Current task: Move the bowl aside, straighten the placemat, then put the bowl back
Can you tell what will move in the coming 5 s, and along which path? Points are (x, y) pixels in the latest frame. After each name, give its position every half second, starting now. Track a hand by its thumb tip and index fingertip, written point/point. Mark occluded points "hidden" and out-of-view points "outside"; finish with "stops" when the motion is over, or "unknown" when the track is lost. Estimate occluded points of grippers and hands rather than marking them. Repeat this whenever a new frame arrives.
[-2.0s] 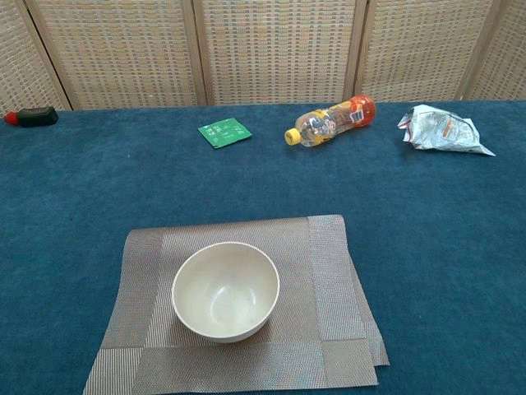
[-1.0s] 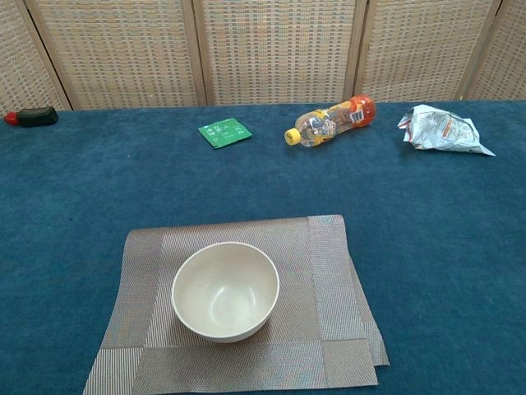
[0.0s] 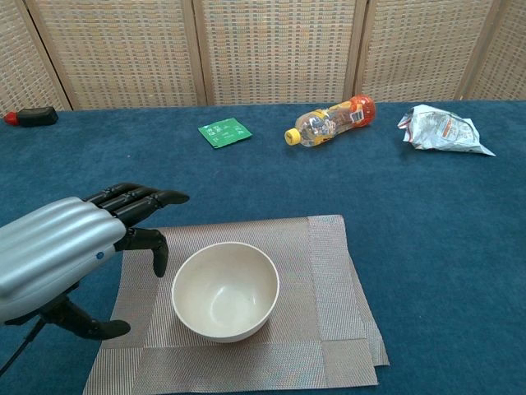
cream bowl: (225, 292) (230, 290) (235, 282) (198, 252) (103, 217) (14, 218) (8, 230) (5, 230) stops
left robot hand: (127, 328)/(159, 274) (179, 328)/(199, 292) (200, 322)/(205, 305) (169, 296)/(167, 286) (82, 259)/(78, 249) (0, 257)/(0, 242) outside outside outside (23, 327)/(90, 220) (65, 379)/(150, 266)

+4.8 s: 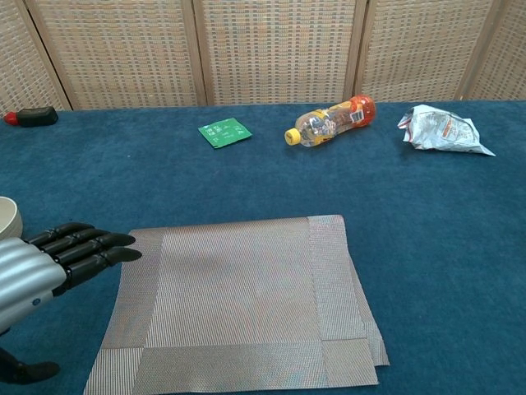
beige woven placemat: (237, 304) (237, 304) (237, 304) (243, 301) (247, 299) (247, 299) (247, 299) (247, 299) (248, 299) (242, 291) (238, 274)
left robot hand: (57, 368)/(140, 255) (76, 392)/(162, 280) (80, 393)/(165, 285) (101, 378)/(177, 287) (113, 370)/(165, 316) (113, 375)/(131, 356) (112, 372)/(117, 363) (112, 370)/(116, 367) (118, 352)/(121, 350) (132, 249)/(136, 244) (141, 156)/(147, 147)

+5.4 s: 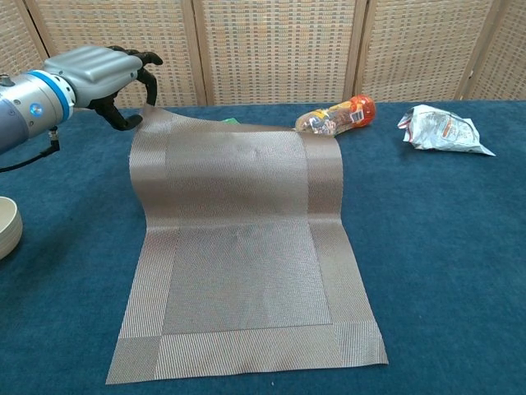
beige woven placemat: (241, 253) (244, 268) stops
left robot hand: (140, 118)/(150, 105) (132, 146)/(162, 78) (49, 154)/(77, 65) outside outside outside outside outside outside outside outside
right robot hand: outside outside outside outside (497, 373)/(423, 232) (442, 375)/(375, 241) (401, 378)/(342, 253) (388, 377)/(336, 261) (371, 354)/(324, 257) (357, 329)/(314, 257) (355, 340)/(326, 294)

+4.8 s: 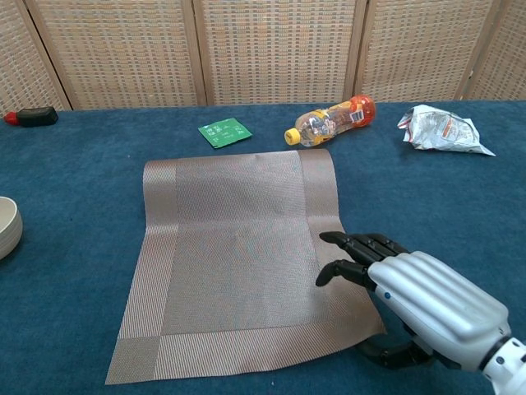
beige woven placemat: (242, 267) (242, 267) (242, 269) (257, 271) (319, 271) (364, 250) (390, 239) (392, 247) stops
left robot hand: outside outside outside outside outside outside outside outside outside (88, 202)/(142, 109) (161, 214)/(216, 136)
right robot hand: (357, 343)/(319, 284) (351, 332)/(340, 315) (350, 327)/(346, 319) (379, 316)/(375, 308) (473, 275)/(464, 266) (488, 200)/(478, 192) outside outside outside outside outside

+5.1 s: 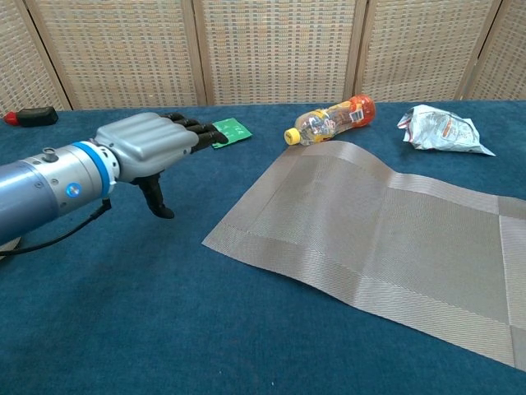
beige woven placemat: (392, 247) (392, 247) (392, 247) (394, 246) (394, 247) (391, 248) (374, 250) (350, 261) (306, 290) (296, 304) (294, 307)
left robot hand: (172, 216)/(227, 141) (195, 247)/(254, 177) (199, 248)/(260, 182) (220, 239)/(278, 184) (232, 233)/(267, 200) (226, 232)/(233, 222) (201, 226)/(200, 221) (167, 244)/(163, 238) (113, 309)/(104, 305) (85, 382)/(76, 381) (45, 393)/(180, 322)

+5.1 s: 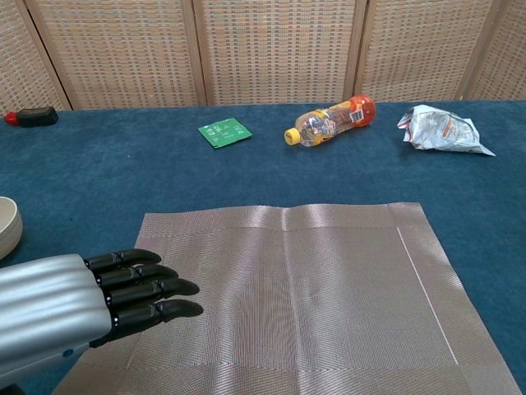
cream bowl: (3, 228) (3, 228) (3, 228) (3, 228) (4, 229) (9, 219) (67, 193) (182, 203) (275, 250) (269, 258) (266, 262)
left robot hand: (37, 393)/(201, 310) (20, 357)/(127, 259) (0, 300)/(42, 202) outside outside (5, 261)/(3, 230) (65, 235)/(61, 205) (178, 248)/(178, 222) (261, 295)/(264, 274) (238, 316)/(298, 254) (234, 308)/(300, 236)

